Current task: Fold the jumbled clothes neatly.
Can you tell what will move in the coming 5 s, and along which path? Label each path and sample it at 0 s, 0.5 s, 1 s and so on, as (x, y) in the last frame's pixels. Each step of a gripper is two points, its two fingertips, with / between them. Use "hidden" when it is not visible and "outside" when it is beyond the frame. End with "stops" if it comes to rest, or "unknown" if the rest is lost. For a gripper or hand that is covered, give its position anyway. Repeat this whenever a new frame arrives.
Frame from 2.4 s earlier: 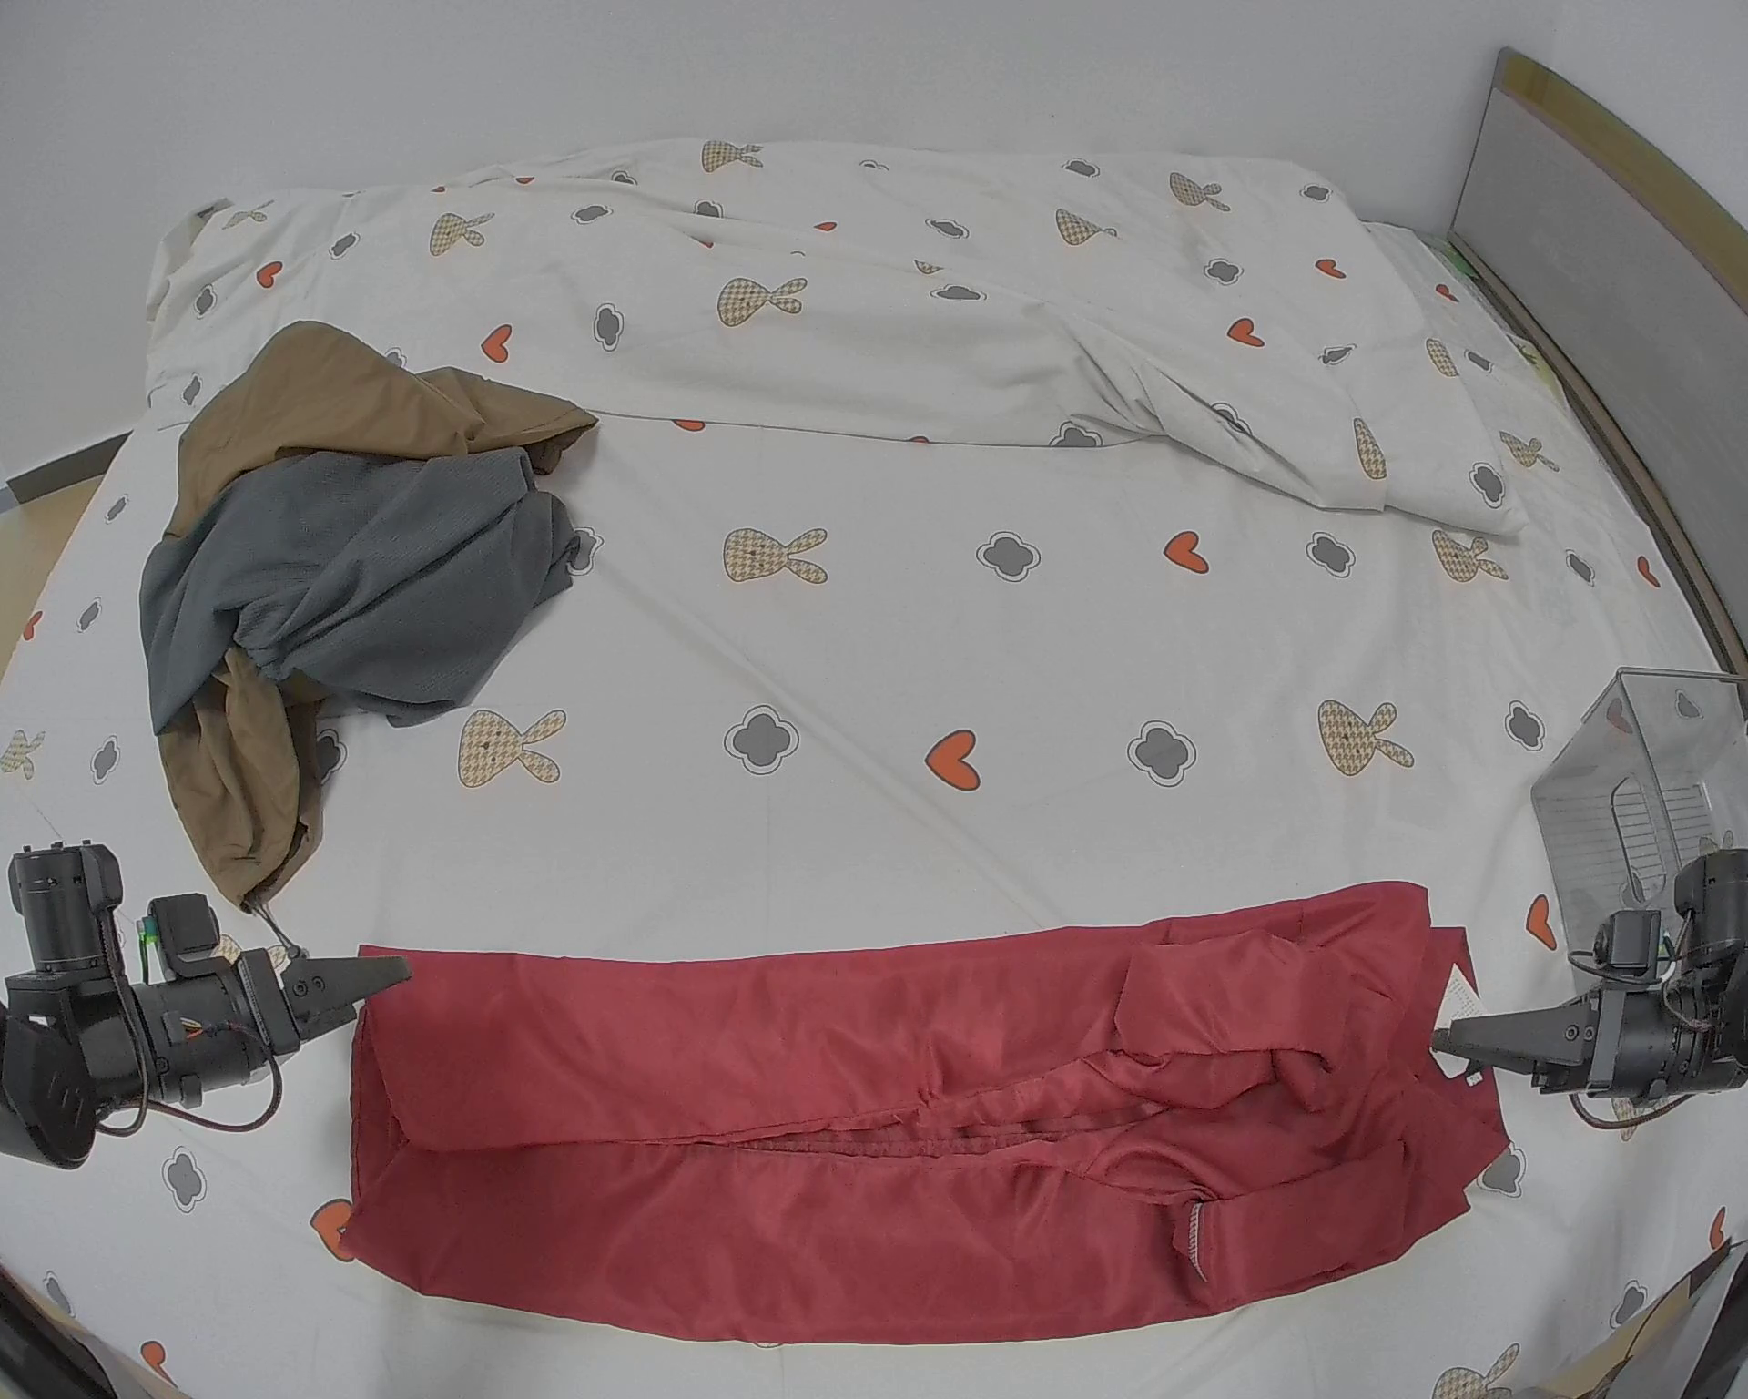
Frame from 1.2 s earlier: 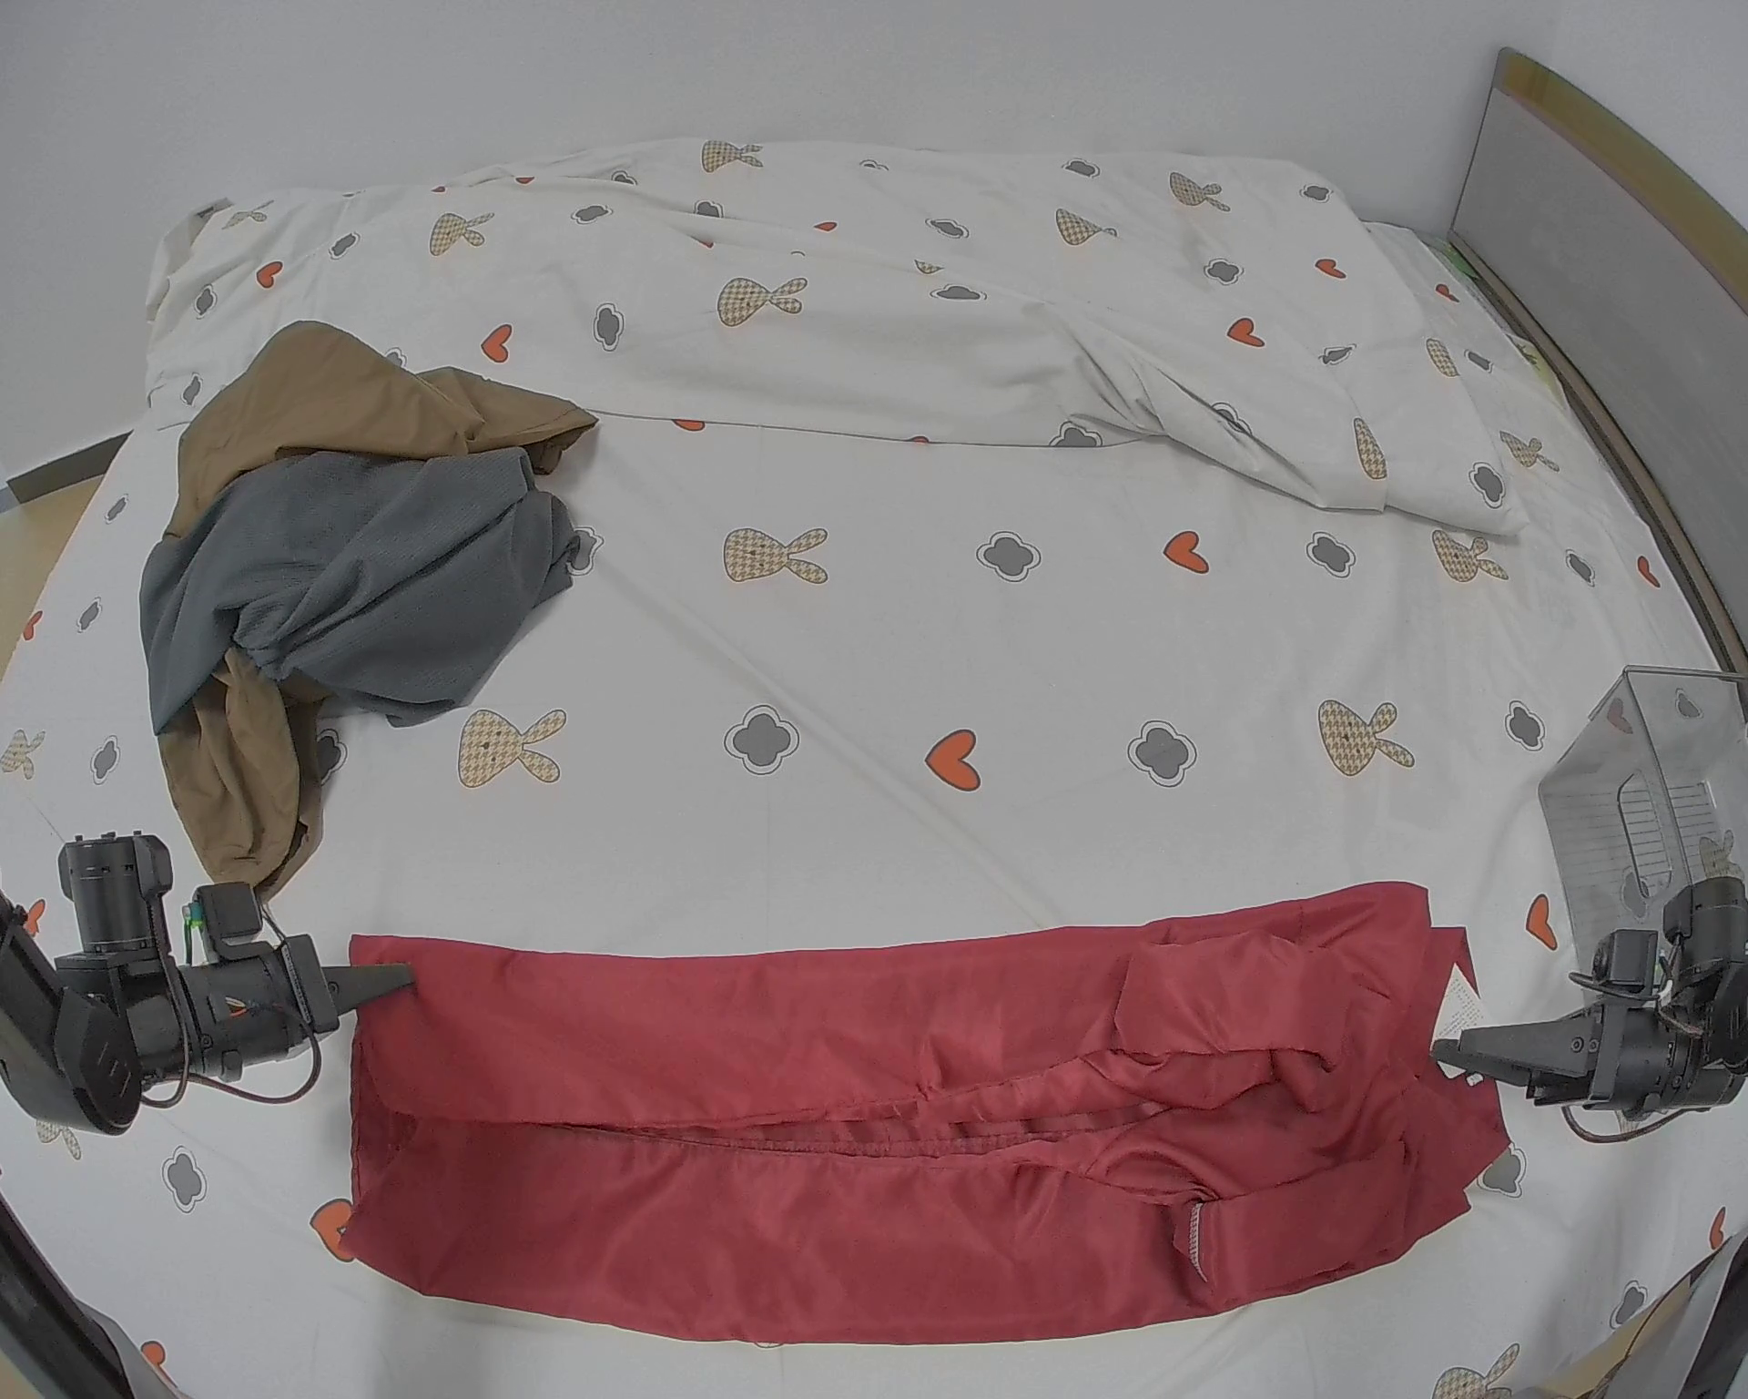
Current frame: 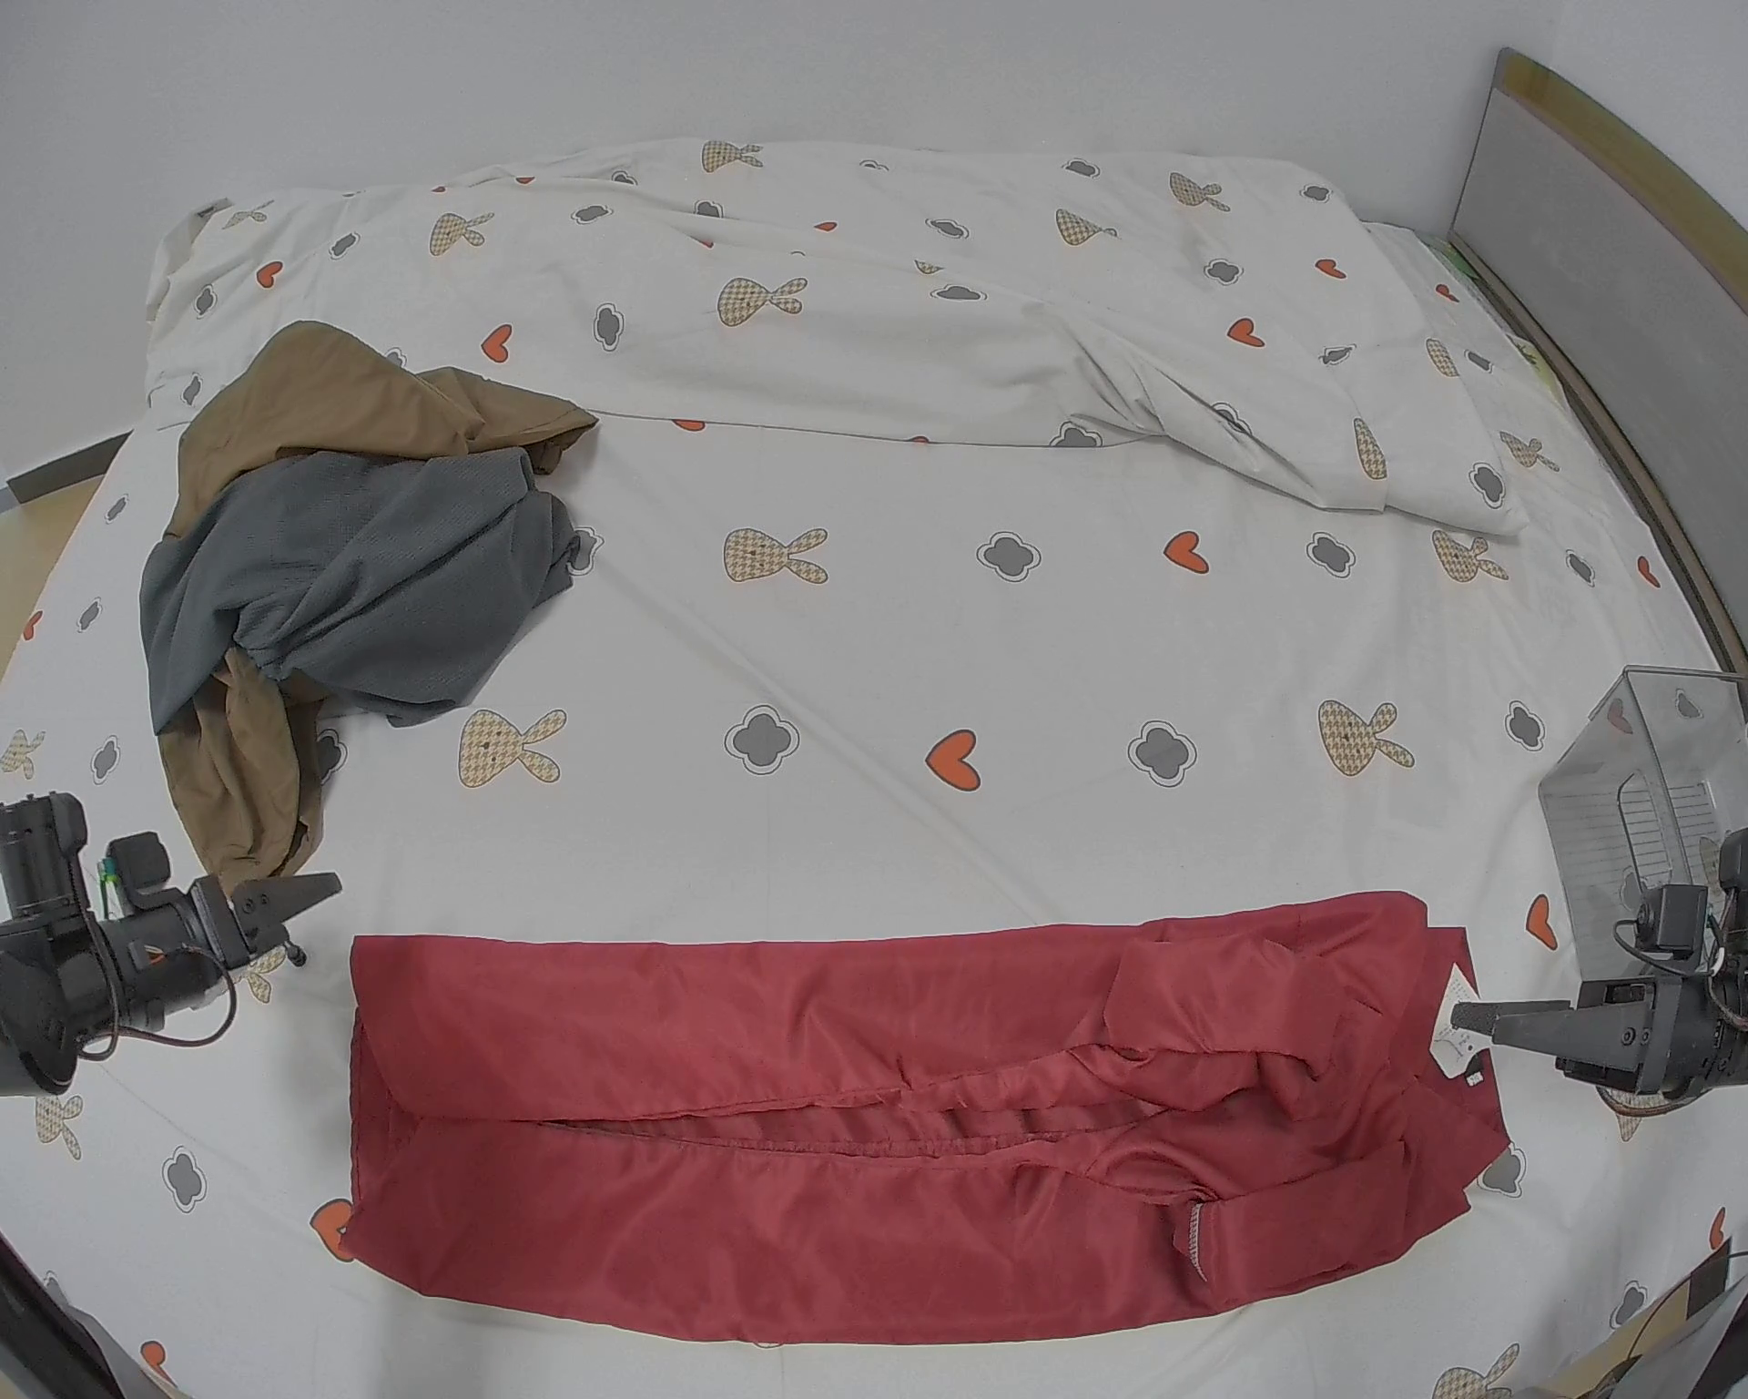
robot's left gripper: (291, 925)/(341, 880) (228, 864)/(295, 833) (308, 977)/(377, 964) (376, 1047)/(411, 1050) (350, 1040)/(390, 1055) (357, 1050)/(399, 1066) (391, 1072)/(430, 1089) (400, 1064)/(427, 1086) (428, 1071)/(452, 1090) (458, 1090)/(461, 1093) (432, 1076)/(433, 1077)

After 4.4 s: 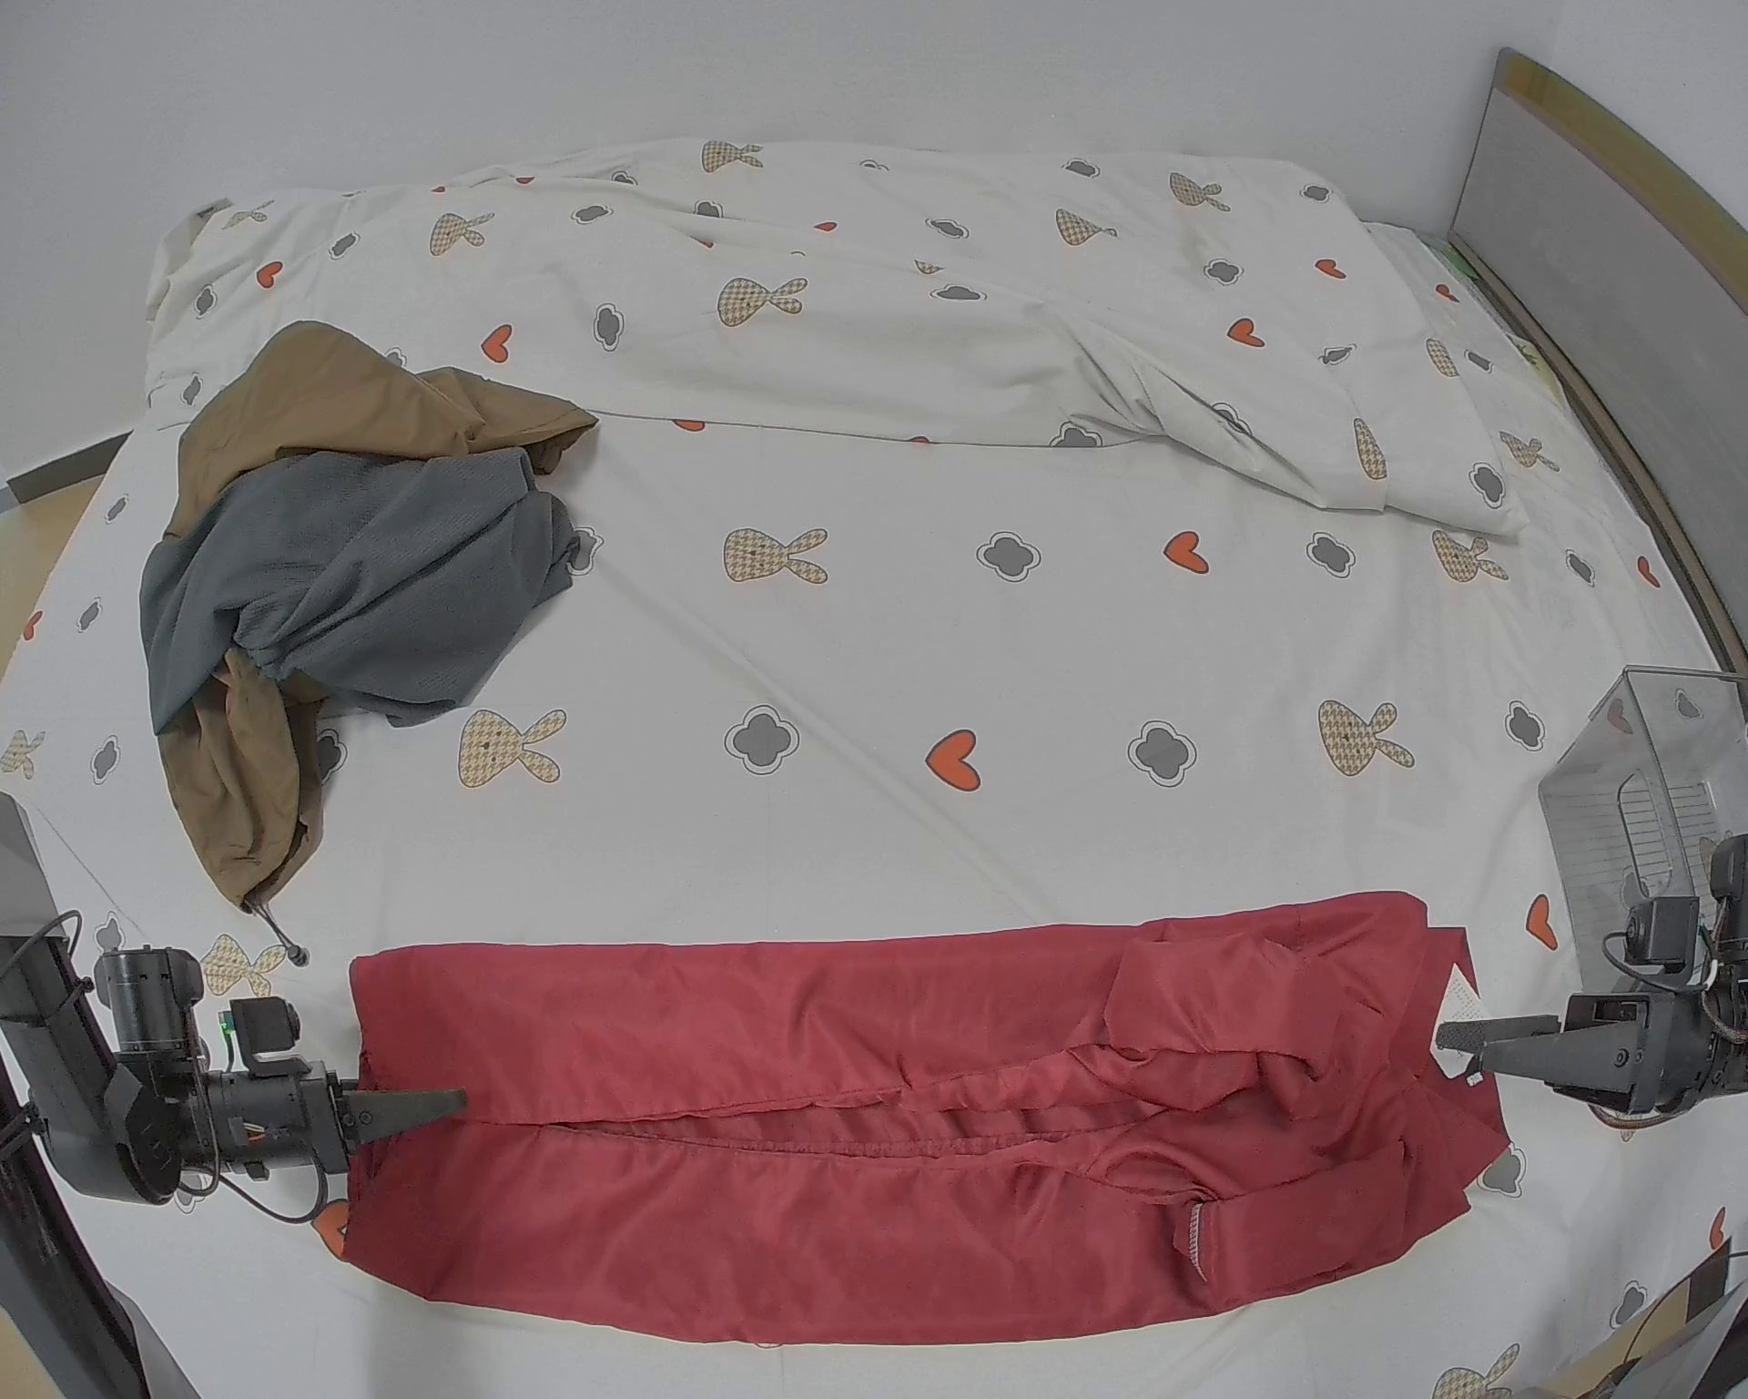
red satin garment: (915, 1128) (912, 1128) (856, 1124) (799, 1119) (743, 1115) (759, 1117) (801, 1118) (851, 1118) (898, 1120) (914, 1119) (924, 1118)
robot's left gripper: (454, 1086)/(465, 1095) (450, 1085)/(451, 1086) (326, 1006)/(329, 1007) (265, 987)/(269, 988) (222, 1005)/(227, 1005) (333, 995)/(339, 996) (544, 941)/(551, 941) (778, 985)/(787, 987) (988, 1013)/(999, 1016) (1104, 1046)/(1114, 1049) (1082, 996)/(1092, 999)

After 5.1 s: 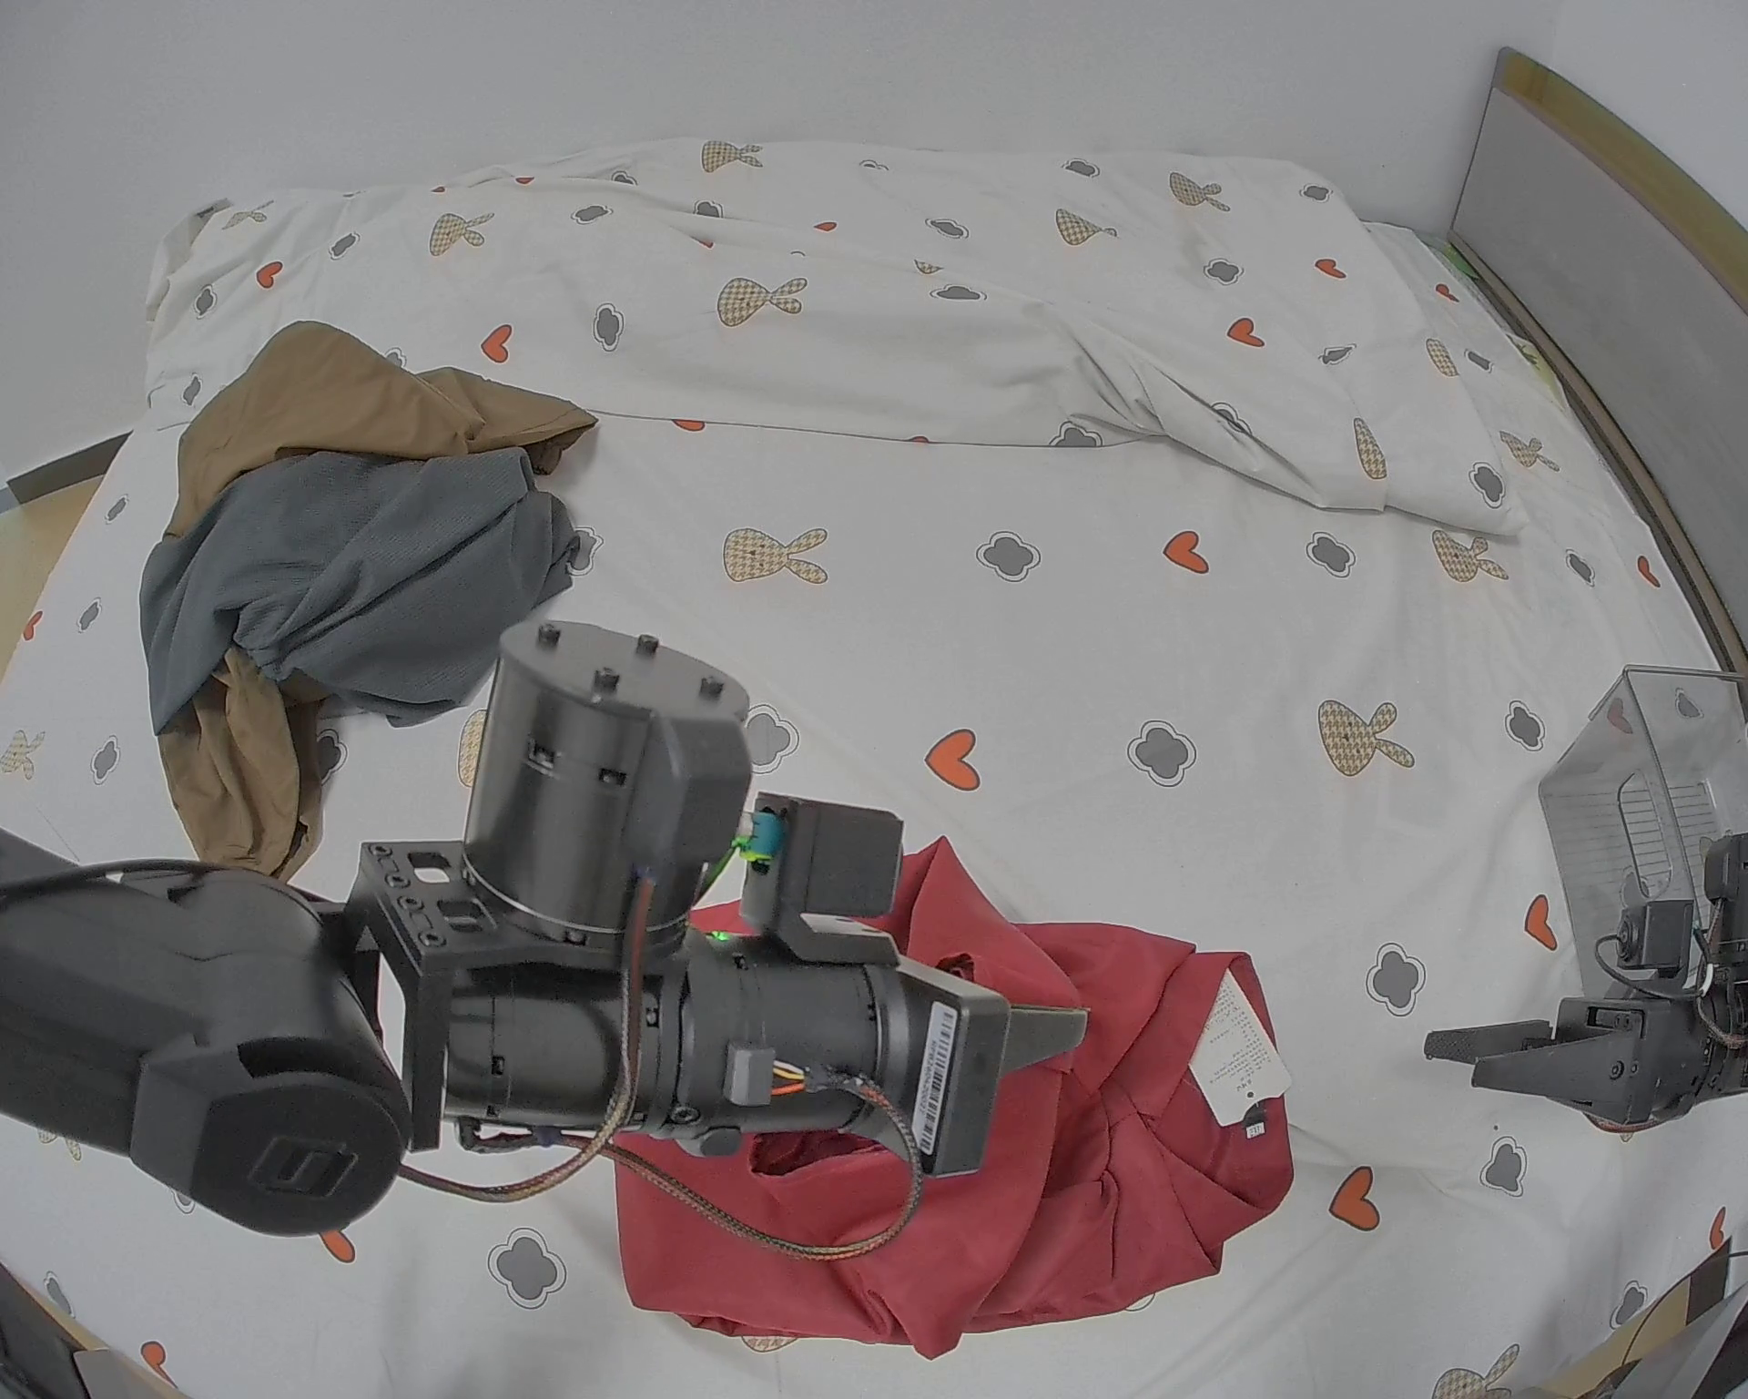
red satin garment: (926, 1118) (901, 1120) (883, 1136) (893, 1136) (909, 1132) (914, 1131) (926, 1131) stops
robot's left gripper: (1069, 1009)/(1079, 1013) (1062, 1010)/(1072, 1014) (1042, 1046)/(1053, 1049) (1126, 1026)/(1157, 1035) (1173, 1017)/(1358, 1071) (1083, 1006)/(1272, 1059) (1066, 963)/(1254, 1036) (924, 974)/(1080, 1014) (573, 872)/(611, 847) (518, 851)/(541, 832) (513, 854)/(533, 839)
robot's right gripper: (1477, 1074)/(1427, 1050) (1477, 1074)/(1428, 1050) (1477, 1074)/(1427, 1050) (1475, 1079)/(1425, 1055) (1471, 1087)/(1420, 1060) (1466, 1097)/(1414, 1069) (1465, 1099)/(1412, 1071) (1400, 1142)/(1363, 1112) (1168, 1248)/(1194, 1207) (1100, 1180)/(1156, 1154) (1057, 1026)/(1121, 1034)

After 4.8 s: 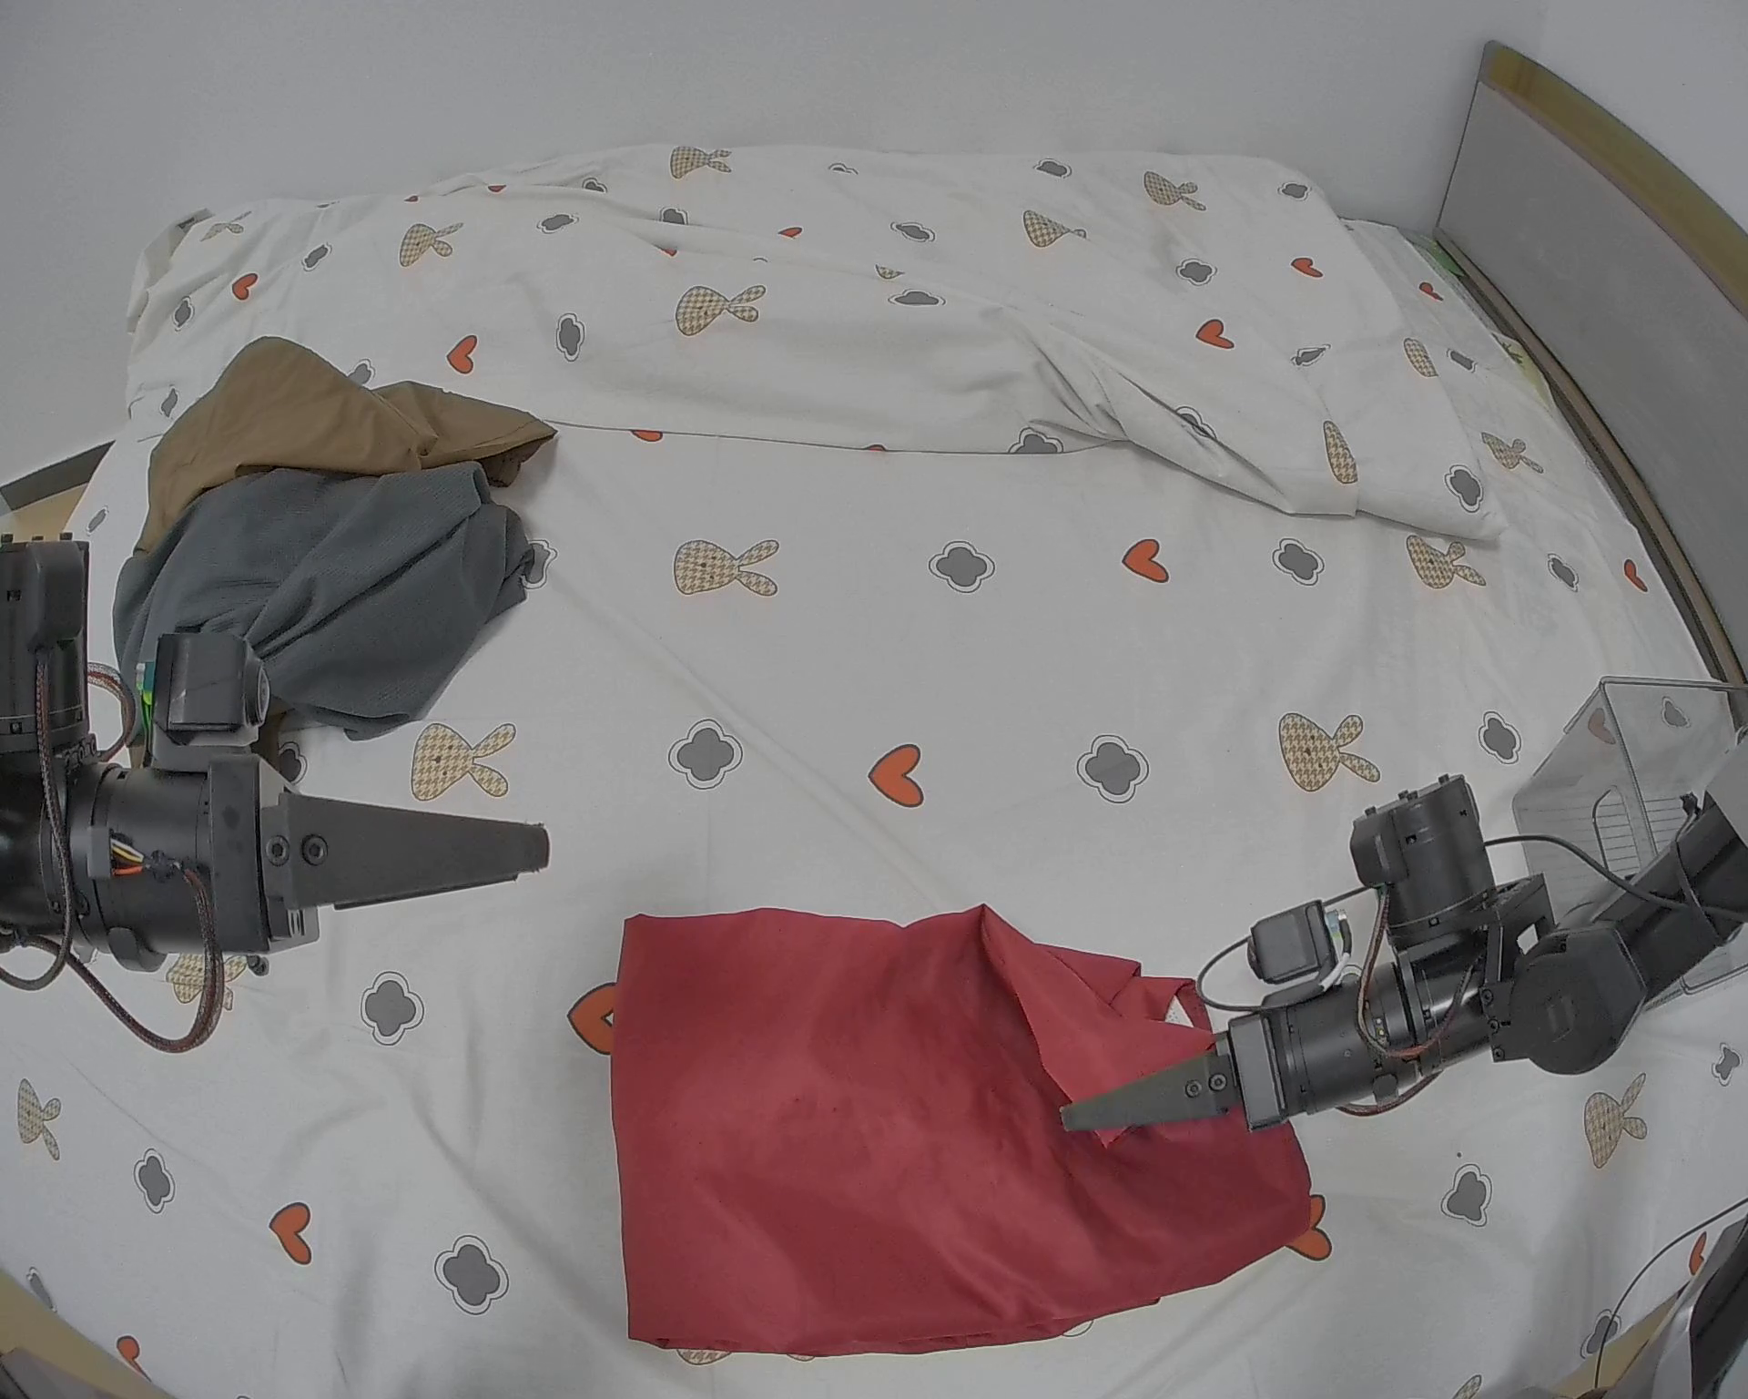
red satin garment: (929, 1131) (944, 1116) (950, 1109) (950, 1109) (952, 1105) (930, 1096) (874, 1084) (817, 1071) (801, 1081) stops
robot's left gripper: (513, 851)/(534, 835) (516, 859)/(536, 845) (540, 884)/(570, 869) (510, 853)/(564, 909) (412, 822)/(514, 861) (455, 879)/(549, 964) (459, 883)/(553, 969) (463, 885)/(559, 972) (446, 869)/(558, 923) (443, 937)/(522, 964) (442, 968)/(511, 982)
robot's right gripper: (1070, 1113)/(1130, 1099) (1100, 927)/(1159, 953) (1177, 1002)/(1229, 1019) (1276, 1056)/(1317, 1032) (1383, 987)/(1409, 954) (1401, 981)/(1424, 944) (1398, 986)/(1421, 947) (1388, 994)/(1413, 957) (1222, 1058)/(1282, 1029) (1072, 1058)/(1145, 1038) (1022, 1054)/(1082, 1047)

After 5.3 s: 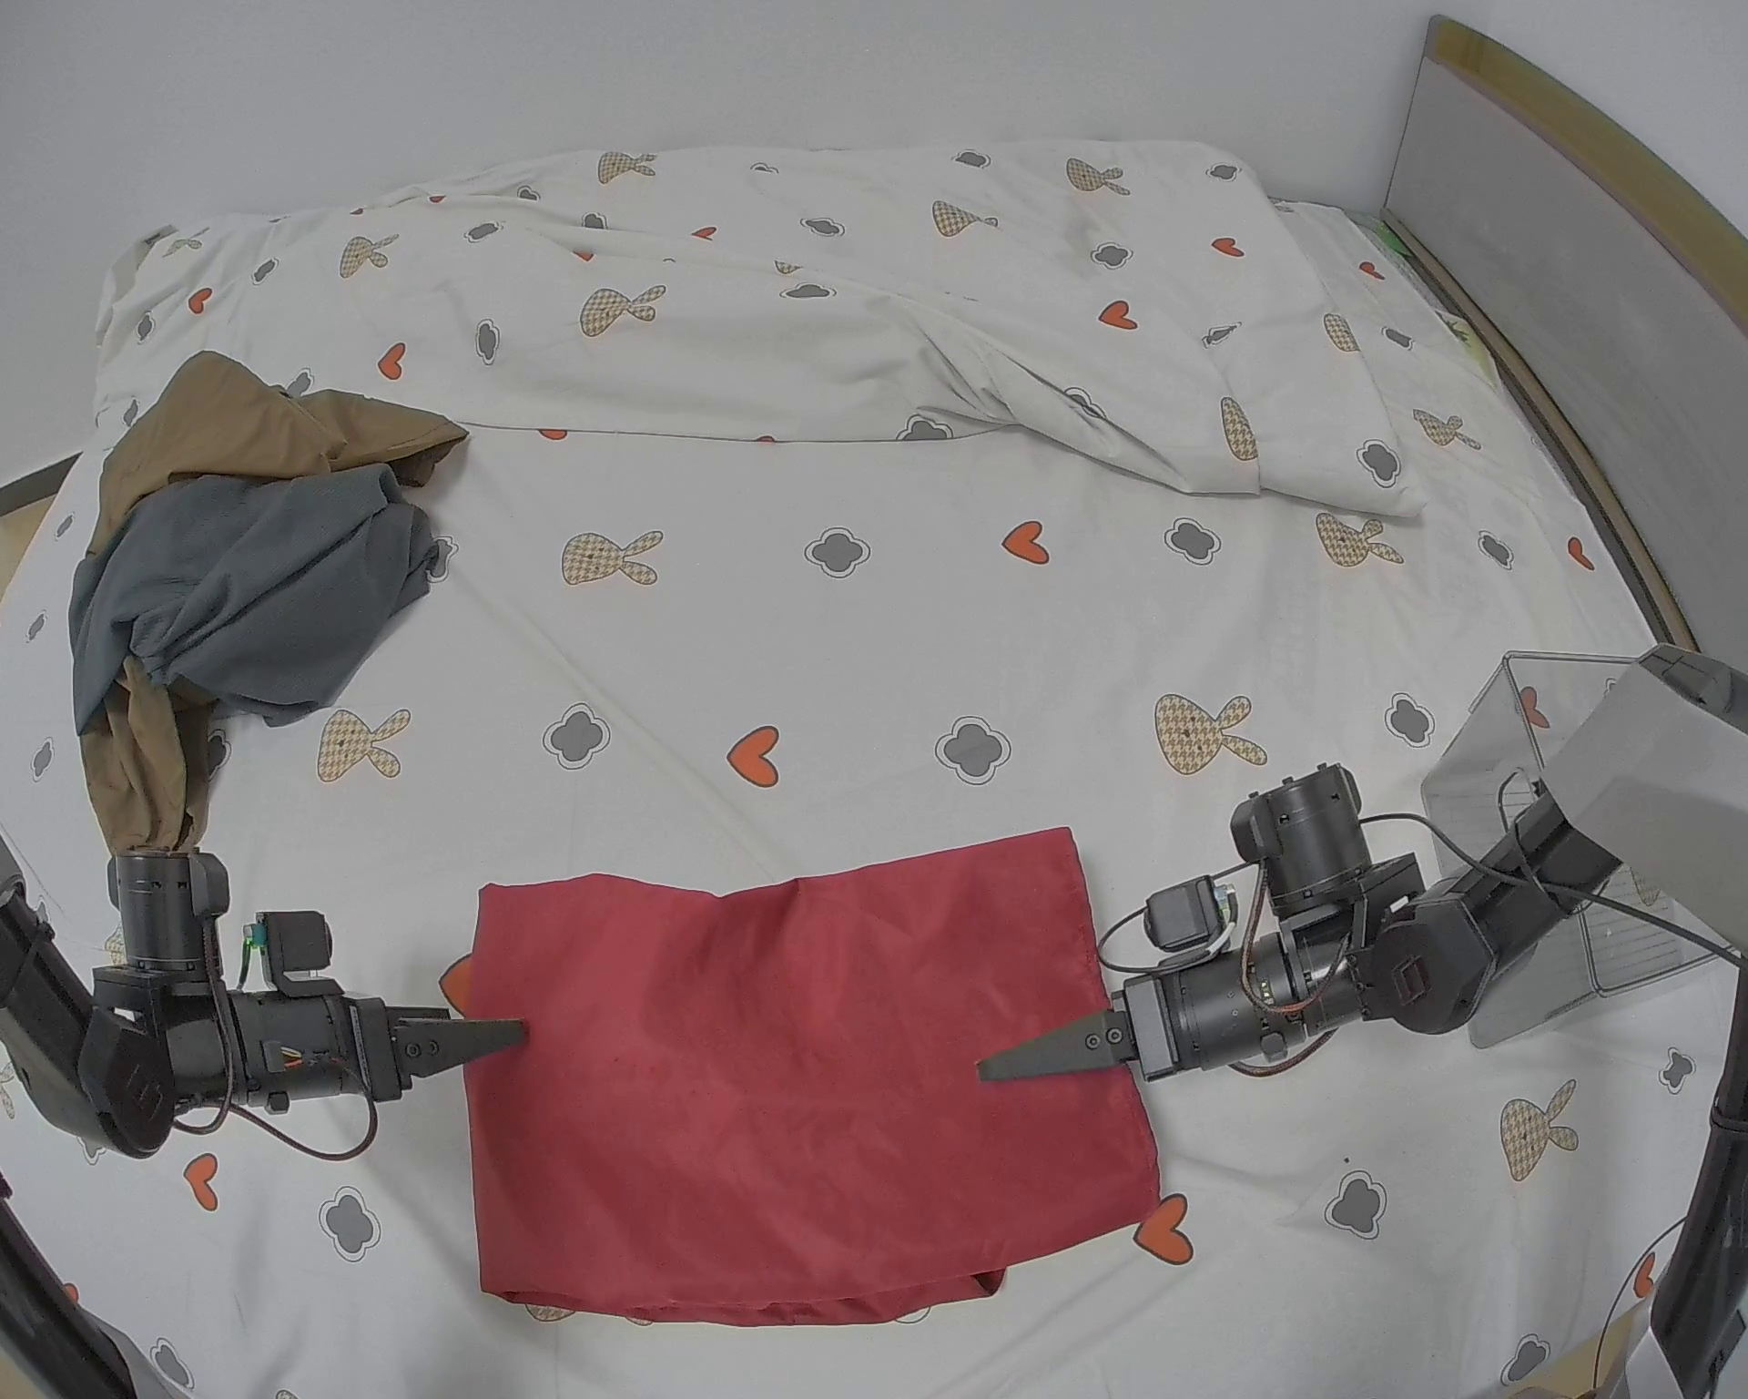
robot's left gripper: (450, 1007)/(519, 1019) (419, 999)/(486, 1006) (455, 1025)/(519, 1039) (500, 1053)/(547, 1084) (508, 1057)/(542, 1123) (548, 1109)/(580, 1167) (497, 1056)/(529, 1094) (586, 1049)/(609, 1080) (612, 1035)/(634, 1068) (626, 1043)/(646, 1069) (643, 1053)/(663, 1079)
robot's right gripper: (985, 1063)/(1043, 1057) (912, 1051)/(973, 1053) (913, 1043)/(971, 1050) (920, 1047)/(978, 1054) (925, 1048)/(983, 1055) (928, 1051)/(985, 1058) (930, 1054)/(988, 1061) (933, 1051)/(991, 1059) (915, 1056)/(974, 1062) (887, 1083)/(948, 1085) (855, 1095)/(917, 1091)

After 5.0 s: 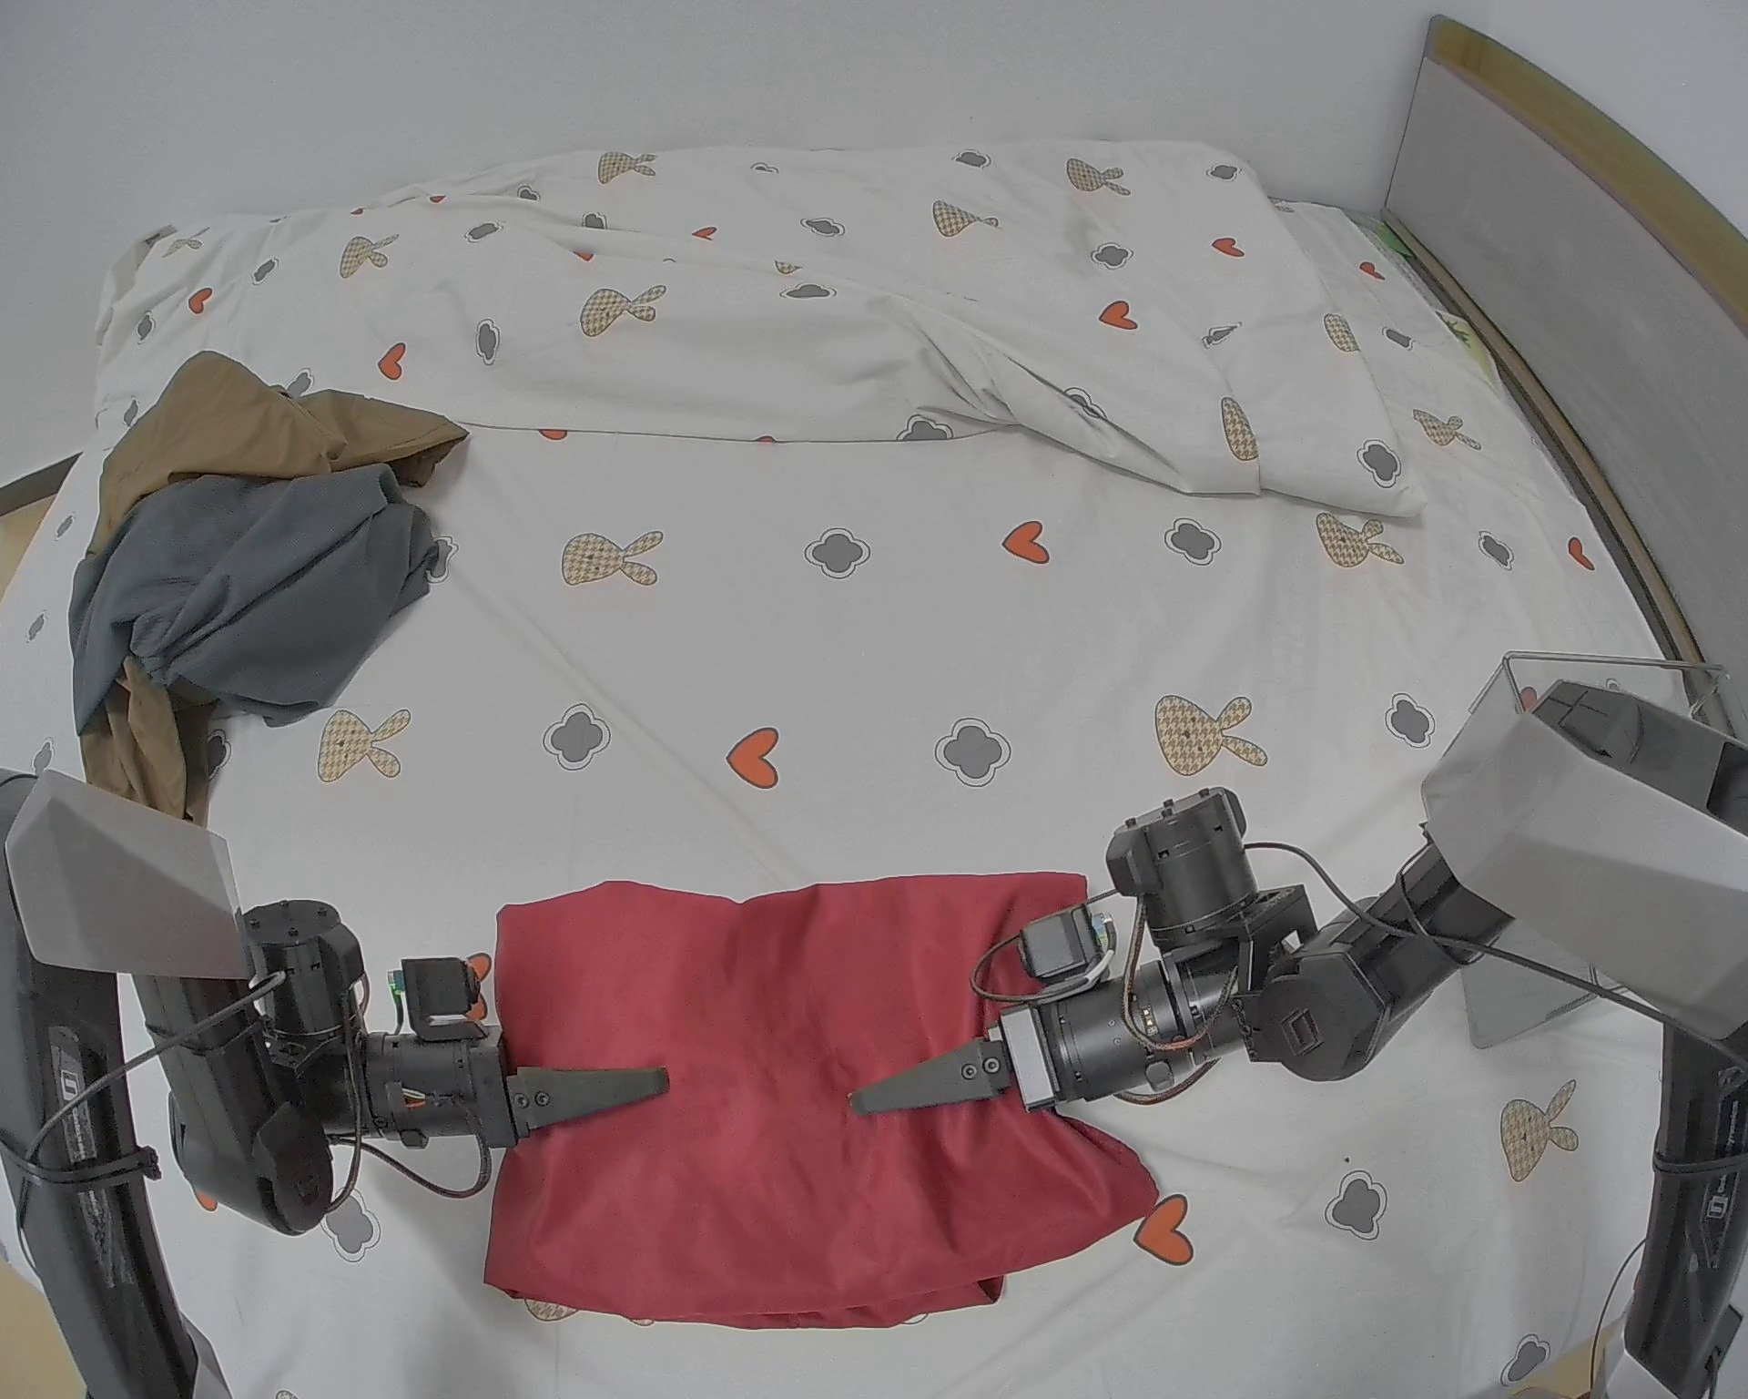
red satin garment: (811, 1098) (811, 1104) (797, 1109) (805, 1083) (810, 1046) (814, 997) (822, 995) (817, 1006) (812, 1006) stops
robot's left gripper: (643, 1053)/(663, 1079) (655, 1059)/(675, 1082) (677, 1071)/(680, 1073) (688, 1068)/(690, 1070) (689, 1025)/(690, 1027) (674, 972)/(673, 973) (689, 968)/(689, 970) (679, 985)/(679, 987) (666, 985)/(666, 986) (660, 984)/(661, 986) (646, 966)/(646, 970)
robot's right gripper: (855, 1095)/(917, 1091) (842, 1113)/(905, 1105) (860, 1117)/(870, 1115) (864, 1106)/(873, 1104) (865, 1067)/(875, 1066) (887, 996)/(897, 1001) (888, 996)/(898, 1000) (886, 1002)/(896, 1006) (887, 1001)/(897, 1006) (887, 1001)/(897, 1005) (880, 986)/(891, 989)

